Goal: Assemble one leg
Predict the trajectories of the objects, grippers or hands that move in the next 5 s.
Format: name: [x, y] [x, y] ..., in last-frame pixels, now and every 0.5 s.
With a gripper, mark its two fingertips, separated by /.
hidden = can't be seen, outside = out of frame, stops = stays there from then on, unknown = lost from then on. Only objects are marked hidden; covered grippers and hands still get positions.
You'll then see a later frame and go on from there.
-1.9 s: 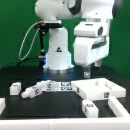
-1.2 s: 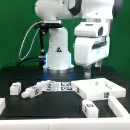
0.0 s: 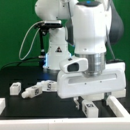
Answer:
white table leg with tags: [90, 109] [76, 108] [62, 107] [49, 106] [40, 107] [35, 107] stops
gripper: [81, 105]/[102, 102] [84, 113]/[100, 110] [78, 108]/[86, 107] [42, 109]/[50, 108] [30, 109]/[38, 108] [25, 110]/[43, 108] [27, 86]/[47, 84] [48, 81]/[67, 79] [62, 81]/[78, 79] [65, 81]/[81, 79] [71, 92]/[87, 89]

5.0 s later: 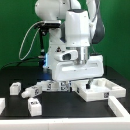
white square tabletop: [98, 89] [98, 89] [99, 89] [96, 84] [86, 72] [86, 75] [84, 83] [85, 89] [88, 99] [90, 104] [90, 108]
gripper: [71, 92]/[87, 89] [73, 92]/[88, 90] [77, 92]/[84, 91] [78, 83]/[79, 83] [63, 73]/[65, 73] [63, 77]/[64, 77] [59, 84]/[61, 84] [59, 92]/[61, 92] [59, 99]/[61, 99] [60, 106]/[62, 106] [61, 111]/[63, 111]

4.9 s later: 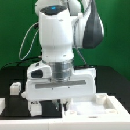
gripper: [61, 111]/[63, 111] [61, 111]/[63, 111] [62, 111]/[64, 111] [58, 107]/[68, 107] [38, 92]/[59, 90] [28, 95]/[49, 92] [27, 101]/[48, 99] [26, 104]/[48, 102] [23, 105]/[44, 104] [24, 105]/[44, 105] [25, 101]/[46, 102]

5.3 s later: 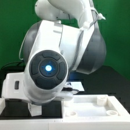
white table leg with tags: [35, 107] [35, 107] [35, 107] [36, 107] [41, 96] [51, 76] [66, 79] [93, 76] [105, 80] [112, 82] [112, 85]
gripper: [26, 97]/[47, 98] [26, 99]/[47, 100] [25, 101]/[46, 101] [31, 101]/[40, 101] [32, 97]/[41, 97] [43, 71]/[52, 72] [62, 78]/[71, 80] [86, 74]/[96, 76] [99, 81]/[109, 82] [103, 83]/[113, 83] [105, 87]/[115, 87]

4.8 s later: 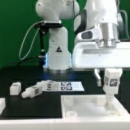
white table leg with tags: [112, 84] [112, 86] [112, 95] [113, 97] [114, 99] [114, 100] [111, 100] stops
gripper: [104, 86]/[114, 86] [104, 88]/[114, 88] [104, 95]/[114, 95] [107, 97]/[117, 97] [106, 101]/[115, 101] [106, 102]/[116, 102] [100, 94]/[122, 94] [93, 90]/[117, 89] [98, 91]/[121, 91] [102, 91]/[117, 91] [105, 90]/[116, 91]

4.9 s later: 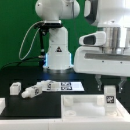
white table leg with tags: [110, 100] [114, 100] [112, 101] [112, 101] [113, 101] [113, 101] [114, 101] [113, 101] [113, 101] stops
gripper: [105, 90]/[116, 91] [112, 90]/[121, 93] [110, 91]/[116, 93] [103, 91]/[121, 96] [100, 94]/[124, 97] [104, 94]/[129, 95] [110, 95]/[121, 96] [112, 94]/[120, 97] [114, 95]/[119, 98] [105, 95]/[127, 97] [98, 97]/[123, 96]

